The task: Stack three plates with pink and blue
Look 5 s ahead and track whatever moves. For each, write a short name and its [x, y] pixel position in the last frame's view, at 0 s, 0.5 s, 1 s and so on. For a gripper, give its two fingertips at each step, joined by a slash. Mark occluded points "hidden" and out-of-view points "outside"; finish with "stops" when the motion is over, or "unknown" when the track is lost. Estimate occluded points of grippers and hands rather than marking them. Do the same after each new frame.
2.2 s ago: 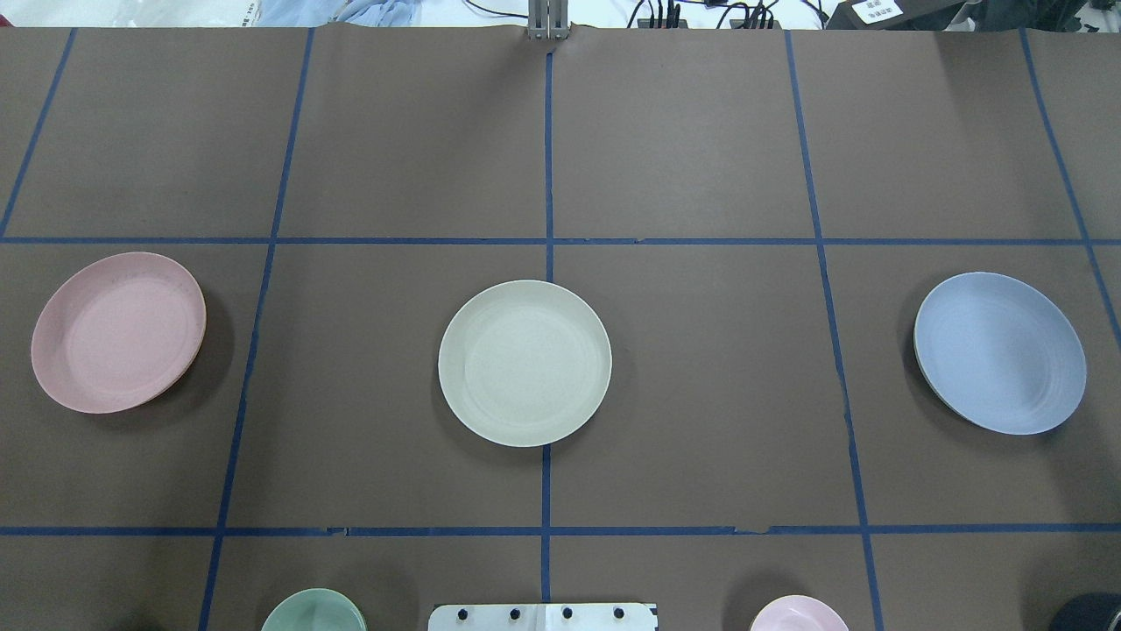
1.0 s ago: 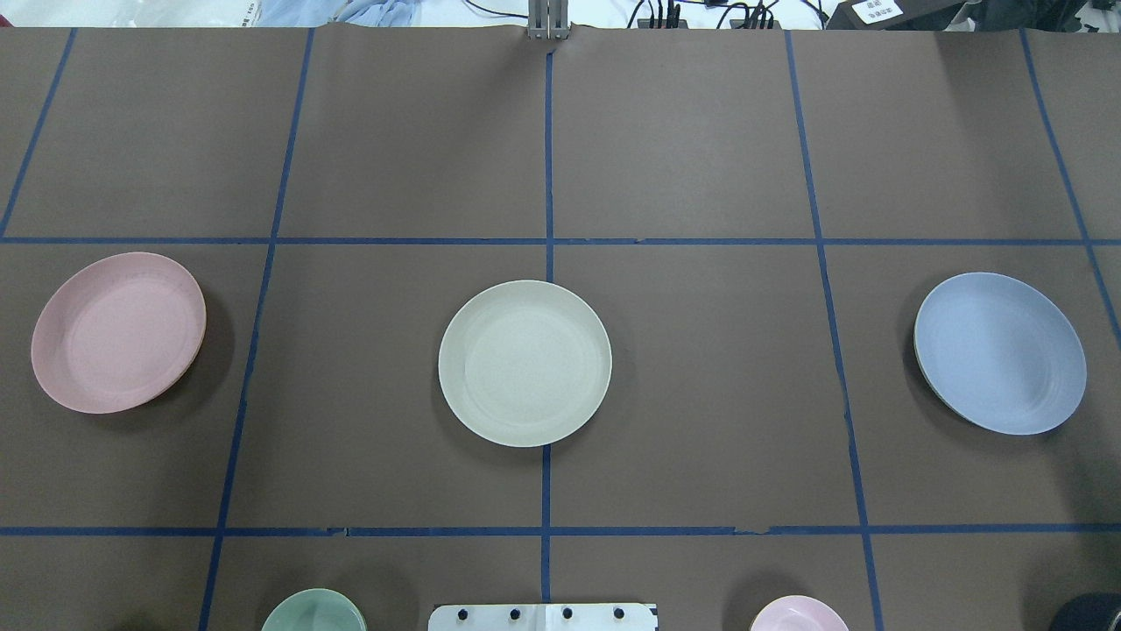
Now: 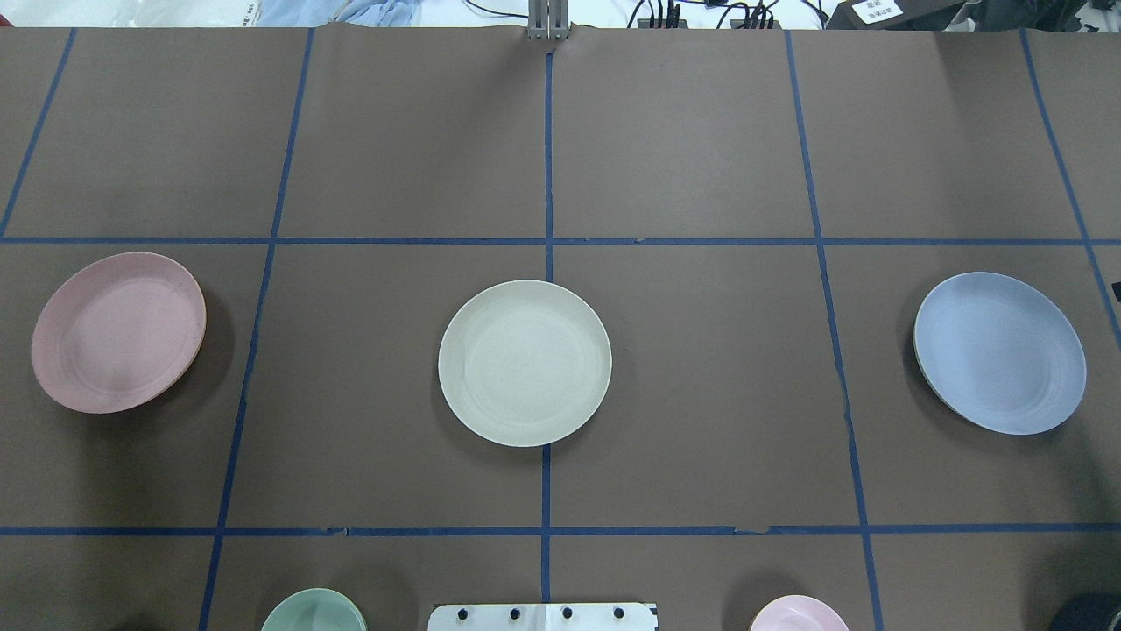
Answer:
pink plate: [119, 331] [119, 331] [126, 334] [147, 341] [168, 349] [246, 322] [416, 338] [512, 369] [529, 370] [525, 361] [524, 361]
robot's left gripper: outside [9, 277]/[60, 300] [44, 292]/[81, 308] [69, 302]/[73, 304] [102, 304]/[104, 305] [160, 271]/[163, 272] [330, 299]/[333, 300] [440, 351]/[443, 351] [444, 346]/[447, 346] [435, 338]/[445, 339] [380, 295]/[430, 308]

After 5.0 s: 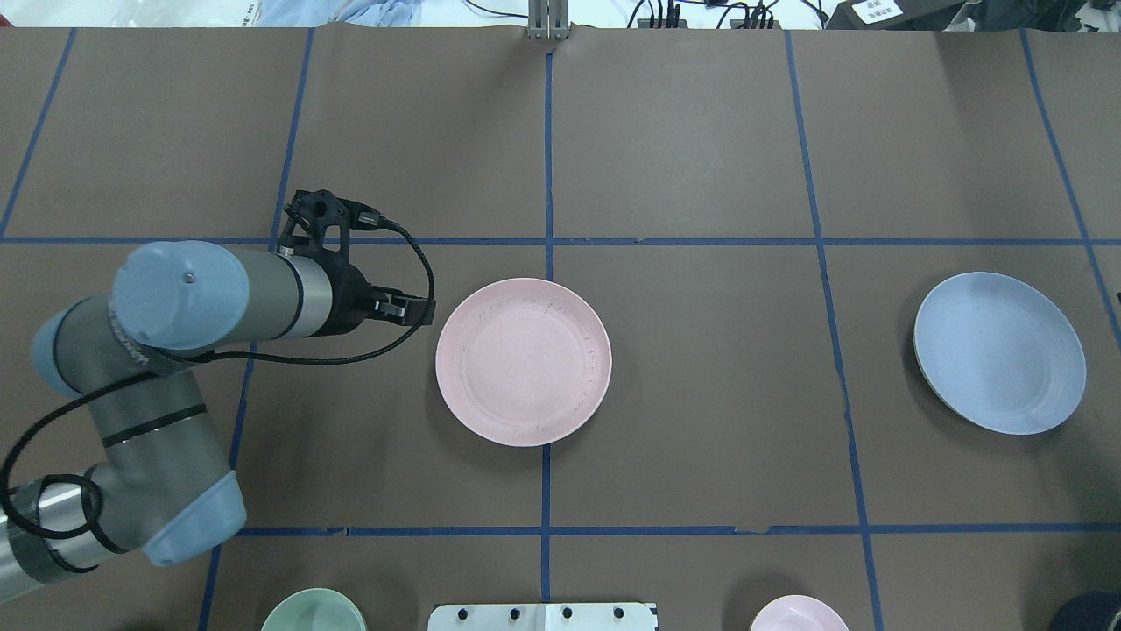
blue plate: [1000, 352] [1000, 352] [1000, 353] [998, 362] [994, 368] [964, 353] [899, 315] [833, 278] [694, 263] [582, 295] [523, 345]
robot's left gripper: [375, 292]/[427, 307] [293, 258]/[350, 289] [282, 257]/[339, 288] [281, 258]/[338, 289] [279, 259]/[336, 289] [278, 259]/[336, 289] [278, 258]/[335, 288] [179, 190]/[234, 233] outside outside outside
robot's right gripper: [1117, 310]/outside [1089, 343]/outside [1060, 375]/[1114, 366] [1050, 370]/[1081, 365] [1044, 355]/[1052, 353] [1039, 330]/[1041, 329] [1025, 306]/[1027, 306] [916, 267]/[919, 267] [769, 256]/[772, 256] [653, 298]/[656, 298] [610, 344]/[613, 345]

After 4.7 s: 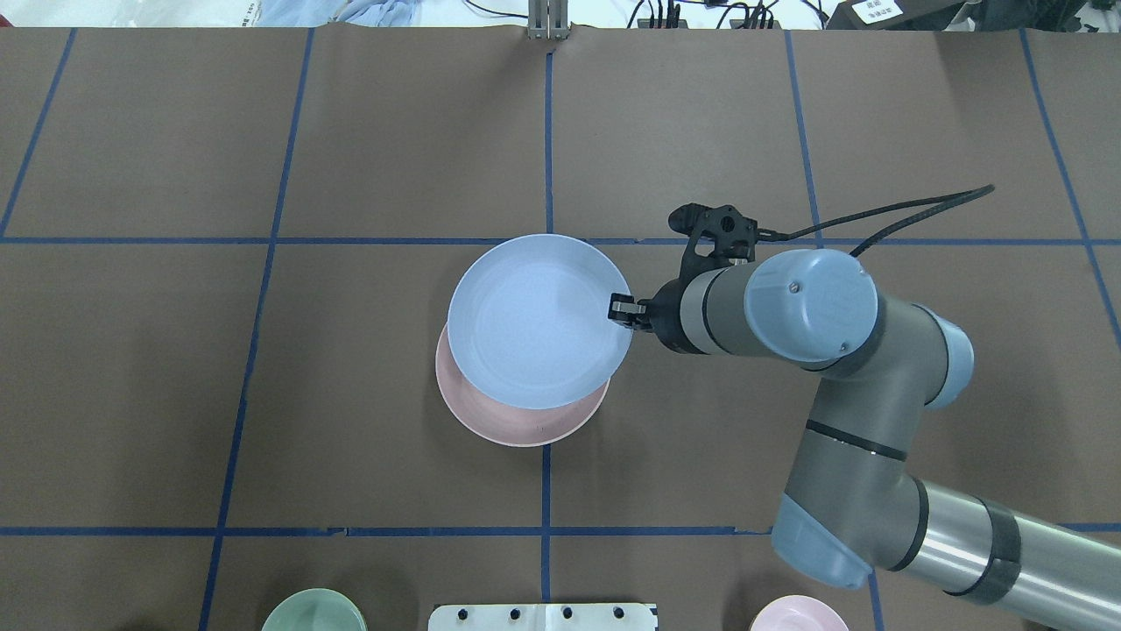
blue plate: [540, 321] [522, 351] [523, 359] stops
robot's right gripper: [625, 326]/[627, 327] [604, 357]/[606, 358] [591, 358]/[624, 363] [646, 291]/[715, 303] [839, 166]/[908, 167] [1068, 150]/outside outside outside stops

